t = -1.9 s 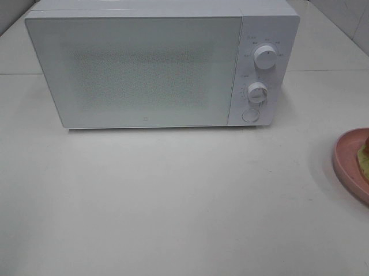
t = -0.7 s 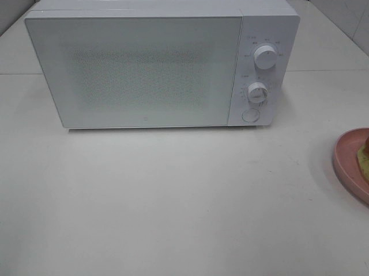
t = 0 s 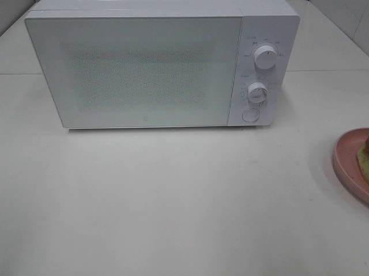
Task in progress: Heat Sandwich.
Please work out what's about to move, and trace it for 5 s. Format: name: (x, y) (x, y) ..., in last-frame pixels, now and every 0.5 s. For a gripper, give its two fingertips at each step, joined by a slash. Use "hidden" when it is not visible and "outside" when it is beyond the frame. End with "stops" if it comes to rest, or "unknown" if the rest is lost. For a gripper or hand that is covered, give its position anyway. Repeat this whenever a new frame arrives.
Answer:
black robot gripper: outside outside (366, 33)/(368, 34) (354, 44)/(357, 43) (322, 68)/(326, 67) (289, 99)/(293, 97) (266, 122)/(271, 120) (275, 122)/(279, 110) (286, 140)/(287, 113) (284, 134)/(285, 125) (267, 125)/(268, 119)

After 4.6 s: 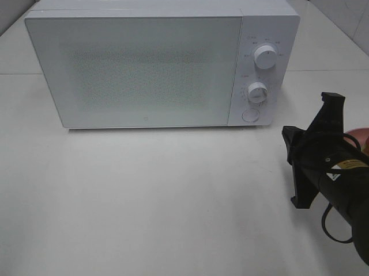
white microwave door: (140, 71) (140, 71) (140, 71) (140, 71) (140, 72) (135, 80) (110, 114) (79, 134) (75, 136) stops
black robot gripper: (284, 133)/(285, 128) (263, 122)/(264, 117) (255, 119)/(255, 114) (247, 118)/(248, 113) (246, 117)/(247, 112) (245, 116)/(245, 112) (244, 116)/(245, 112) (244, 116)/(245, 112) (246, 119)/(246, 113) (256, 134)/(248, 119) (266, 148)/(250, 125)

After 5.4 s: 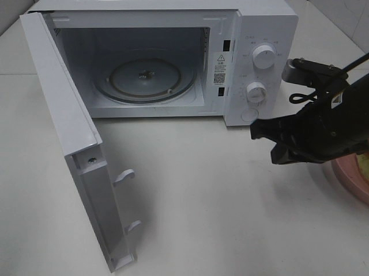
pink plate with sandwich: (359, 166) (359, 166) (359, 166) (359, 166) (359, 166) (359, 166) (359, 165) (360, 165) (363, 165) (367, 167) hidden
black robot gripper: (273, 160)/(252, 129) (338, 170)/(311, 147) (356, 139)/(368, 130) (334, 155)/(366, 144) (323, 174)/(363, 165) (321, 185)/(358, 179) (333, 185)/(352, 179) (340, 184)/(348, 178) (346, 187)/(353, 180) (353, 191)/(361, 184) (361, 204)/(366, 196)

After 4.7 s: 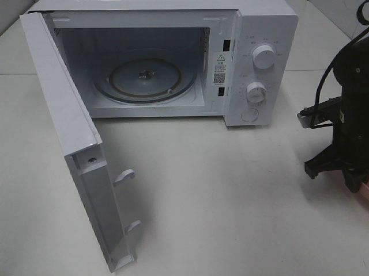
pink plate with sandwich: (367, 168) hidden hidden (361, 171) (346, 175) (328, 179) (304, 170) (286, 158) (262, 150) (246, 146) (238, 148)
black robot gripper: (354, 192)/(362, 185) (366, 212)/(368, 204) (365, 216)/(368, 206) (364, 215)/(368, 202) (364, 206)/(367, 187) (359, 192)/(364, 168) (336, 175)/(338, 152) (315, 163)/(315, 140) (292, 149)/(289, 126) (280, 138)/(275, 115) (276, 137)/(272, 115)

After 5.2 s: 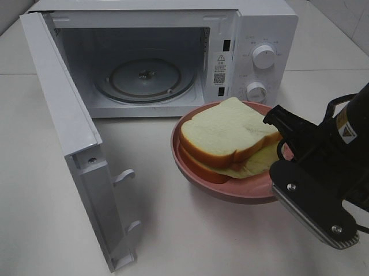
pink plate with sandwich: (235, 150) (211, 143) (186, 125) (163, 109) (153, 100) (142, 91) (134, 83) (133, 77) (132, 71) (131, 68) (136, 68)
black robot gripper: (274, 137)/(270, 116) (250, 131)/(245, 110) (223, 113)/(218, 93) (198, 96)/(193, 77) (185, 85)/(180, 68) (171, 75)/(166, 58) (159, 66)/(154, 50) (154, 62)/(149, 47) (148, 58)/(145, 44) (144, 56)/(141, 44) (148, 58)/(145, 46)

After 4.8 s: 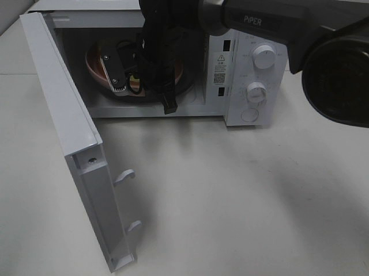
pink plate with sandwich: (134, 67) (140, 69) (142, 75) stops
black robot gripper: (146, 56)/(144, 44) (151, 60)/(149, 48) (153, 69)/(151, 56) (152, 84)/(152, 52) (160, 91)/(162, 53) (173, 100)/(178, 59) (193, 109)/(199, 69) (226, 132)/(234, 105) (280, 152)/(291, 121) outside outside

